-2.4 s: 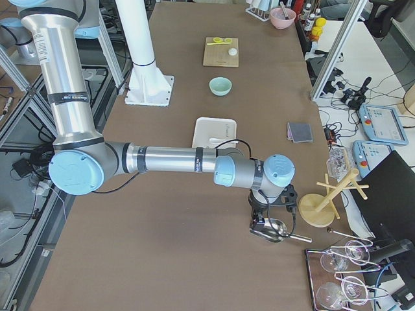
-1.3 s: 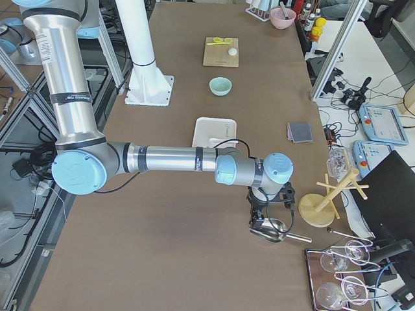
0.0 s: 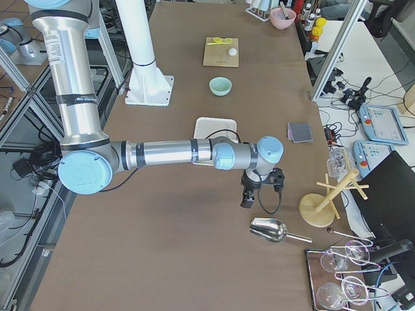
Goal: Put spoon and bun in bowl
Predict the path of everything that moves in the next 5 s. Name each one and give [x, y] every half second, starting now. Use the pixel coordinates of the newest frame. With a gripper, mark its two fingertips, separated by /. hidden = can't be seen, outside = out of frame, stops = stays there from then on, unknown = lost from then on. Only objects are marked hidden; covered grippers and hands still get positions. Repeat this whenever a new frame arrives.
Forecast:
white spoon: hidden hidden [221, 141] [221, 141] [221, 141] [221, 141] [222, 139] [220, 128] [218, 115] [215, 102] [214, 93]
robot's left gripper: outside/[231, 3] [233, 10]/[234, 15] [236, 20]/[237, 25] [238, 23]/[239, 28] [238, 23]/[239, 28] [238, 23]/[239, 28] [237, 25]/[238, 30] [230, 35]/[232, 41] [228, 44]/[229, 51] [229, 51]/[229, 55] [229, 53]/[229, 54]
robot's right gripper: [243, 185]/[243, 204] [242, 154]/[241, 170] [237, 135]/[234, 149] [230, 135]/[228, 148] [227, 137]/[225, 148] [225, 139]/[224, 147] [225, 140]/[225, 143] [227, 129]/[226, 131] [221, 112]/[220, 114] [217, 101]/[216, 103] [217, 94]/[215, 95]

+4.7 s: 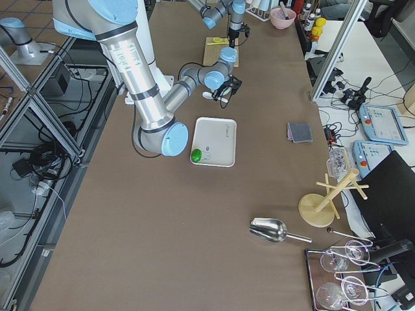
white spoon: [214, 97] [214, 91] [215, 86] [218, 87] [220, 88] [221, 89] [222, 89] [222, 89] hidden hidden [222, 89]
white round bun: hidden hidden [233, 52] [233, 52] hidden hidden hidden hidden hidden [218, 88] [218, 88]
robot's left gripper: [229, 51]/[229, 55] [229, 53]/[229, 54] [229, 53]/[229, 54] [228, 51]/[228, 52] [227, 52]/[227, 53] [222, 59]/[222, 60] [216, 64]/[217, 65] [211, 72]/[211, 73] [207, 79]/[208, 80] [210, 65]/[214, 73] [227, 44]/[227, 53]
robot's right gripper: [217, 98]/[215, 100] [217, 92]/[216, 93] [216, 87]/[214, 88] [220, 87]/[218, 89] [223, 87]/[221, 89] [227, 87]/[223, 90] [240, 84]/[228, 93] [247, 92]/[235, 101] [250, 100]/[238, 110] [251, 111]/[241, 123] [250, 131]/[245, 145]

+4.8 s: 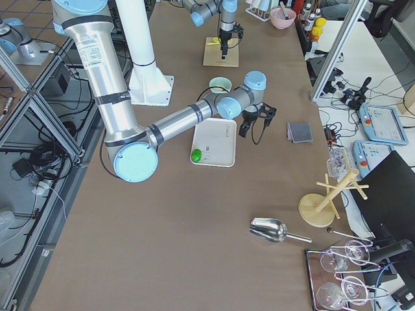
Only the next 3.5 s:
robot's left gripper: [221, 53]/[222, 61] [234, 32]/[232, 40] [241, 16]/[238, 23] [242, 10]/[240, 16] [242, 9]/[239, 15] [242, 9]/[240, 15] stops
robot's right gripper: [251, 122]/[243, 136] [250, 144]/[249, 160] [246, 170]/[247, 188] [244, 181]/[245, 201] [243, 183]/[245, 203] [244, 180]/[246, 200] [245, 181]/[247, 201] [247, 178]/[250, 198]

